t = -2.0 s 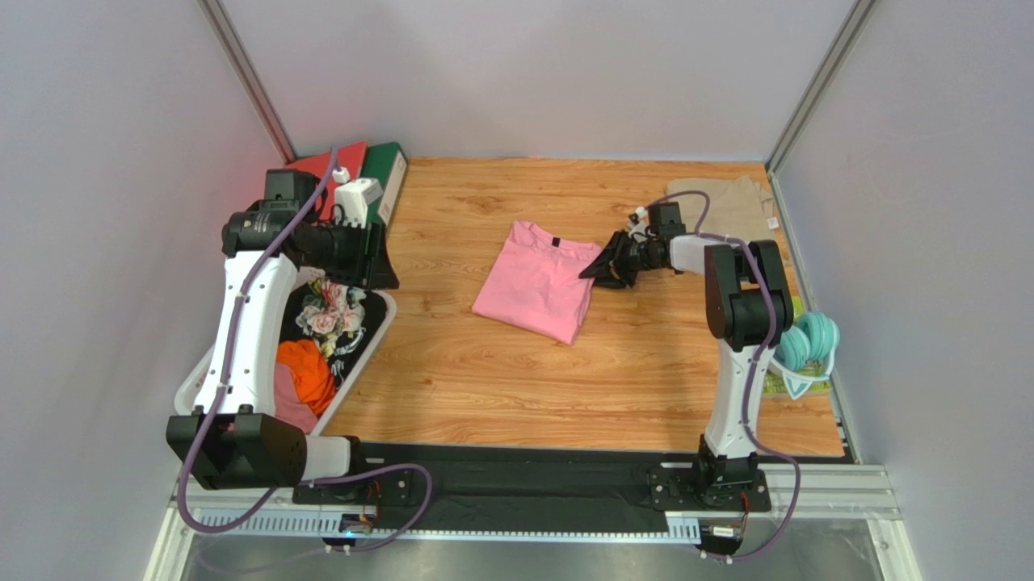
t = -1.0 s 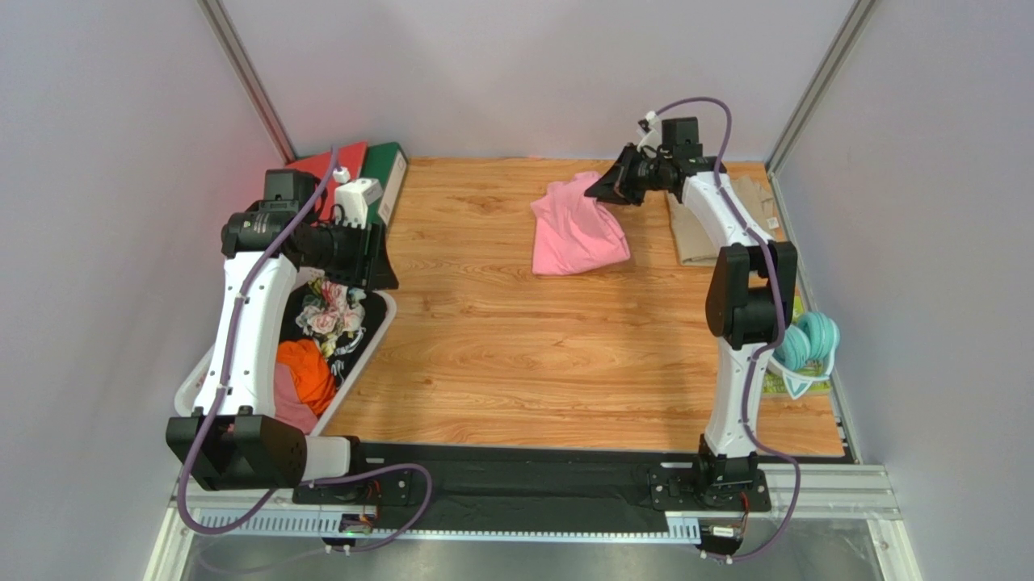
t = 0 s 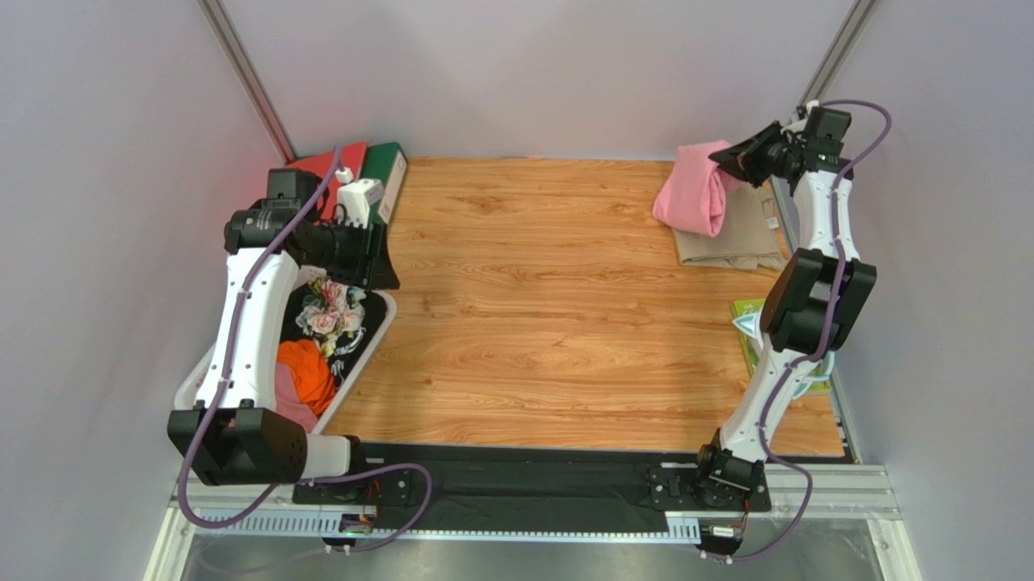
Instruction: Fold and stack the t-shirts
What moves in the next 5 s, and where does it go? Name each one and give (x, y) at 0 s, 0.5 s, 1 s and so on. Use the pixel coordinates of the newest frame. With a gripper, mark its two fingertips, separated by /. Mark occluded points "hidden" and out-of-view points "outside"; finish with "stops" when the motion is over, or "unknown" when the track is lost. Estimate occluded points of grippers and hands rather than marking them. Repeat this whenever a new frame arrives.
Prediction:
pink t-shirt: (695, 190) (706, 193) (710, 217) (715, 224) stops
robot's left gripper: (381, 280)/(399, 284) (382, 280)/(400, 284) (385, 280)/(403, 284) (394, 278)/(411, 282) (394, 280)/(411, 284) stops
robot's right gripper: (712, 159)/(712, 159) (731, 153)/(731, 153) (739, 225)/(739, 225) (758, 219)/(775, 242) (713, 208)/(730, 227) (645, 194)/(670, 199) (672, 204)/(694, 204) (663, 216)/(685, 215) (670, 221)/(692, 219) (665, 217)/(692, 215) (649, 221)/(677, 215)

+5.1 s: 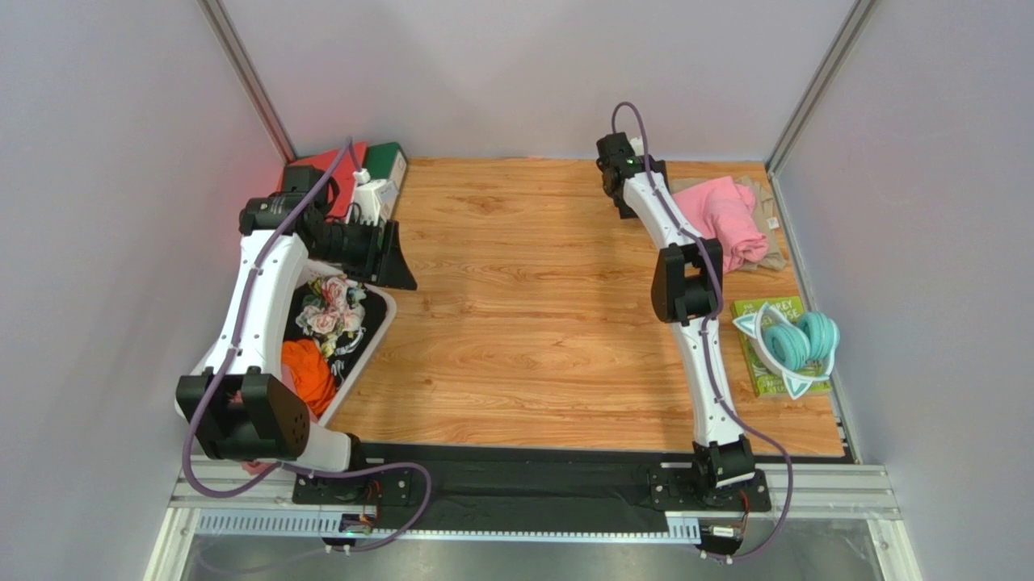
pink t-shirt: (716, 224) (719, 224) (719, 224) (719, 224) (719, 224) (727, 221) (750, 212) (733, 220) (725, 216) (732, 208) (724, 204)
robot's right gripper: (649, 215)/(675, 209) (661, 208)/(685, 201) (662, 215)/(685, 207) (675, 215)/(682, 213) (677, 217)/(680, 216) (695, 205)/(695, 205) (760, 179)/(760, 179) (694, 194)/(694, 194) (689, 181)/(689, 181) (777, 143)/(777, 143) (741, 148)/(741, 148)

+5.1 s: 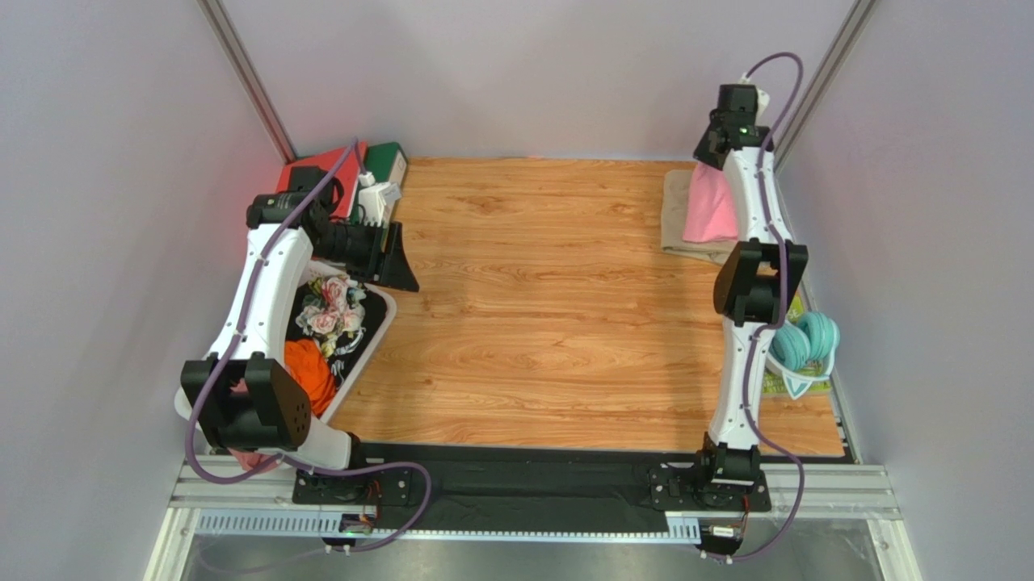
pink t-shirt: (722, 203) (715, 207) (714, 204) (716, 203) (719, 203) (719, 203) (720, 203) (722, 202) (715, 206) (704, 212) (701, 213)
robot's right gripper: (711, 159)/(711, 159) (676, 169)/(711, 184) (675, 185)/(714, 198) (683, 188)/(726, 199) (667, 221)/(688, 220) (683, 226)/(707, 226) (686, 239)/(703, 238) (695, 238)/(695, 238) (679, 223)/(679, 223) (663, 230)/(706, 233) (692, 145)/(707, 177)

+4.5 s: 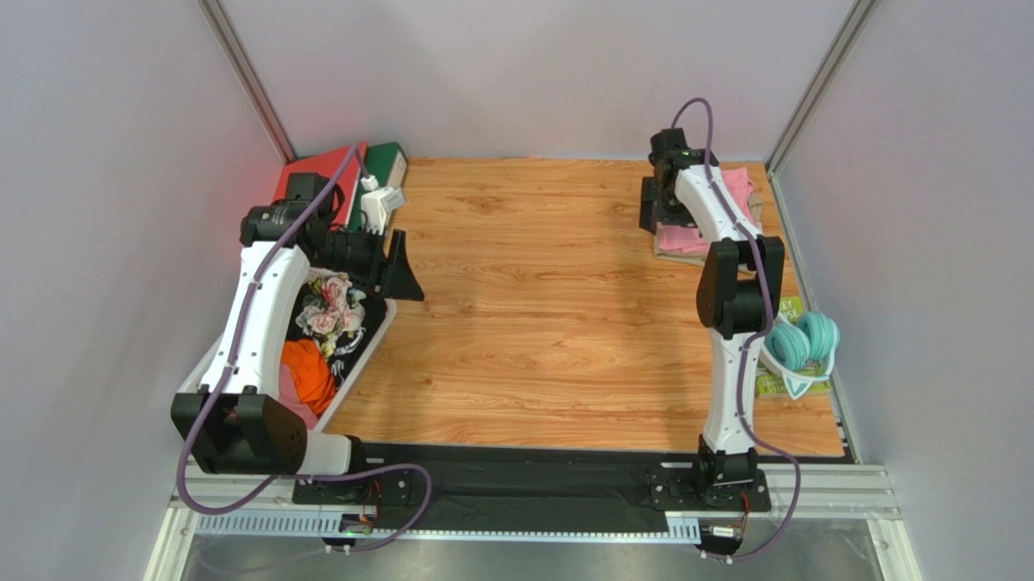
robot's left gripper: (408, 291)/(424, 297) (408, 290)/(425, 295) (409, 292)/(425, 296) (405, 290)/(422, 295) (402, 291)/(420, 297) (403, 291)/(420, 297) (403, 287)/(420, 293) (403, 285)/(420, 291) (403, 285)/(420, 291) (396, 267)/(415, 276) (367, 290)/(392, 307)
robot's right gripper: (660, 232)/(703, 234) (695, 146)/(710, 178) (672, 174)/(681, 207) (679, 150)/(687, 185) (652, 199)/(661, 233) (656, 185)/(668, 220) (661, 176)/(668, 210) (669, 170)/(674, 204) (700, 166)/(701, 200) (702, 161)/(708, 195) (661, 215)/(701, 228)

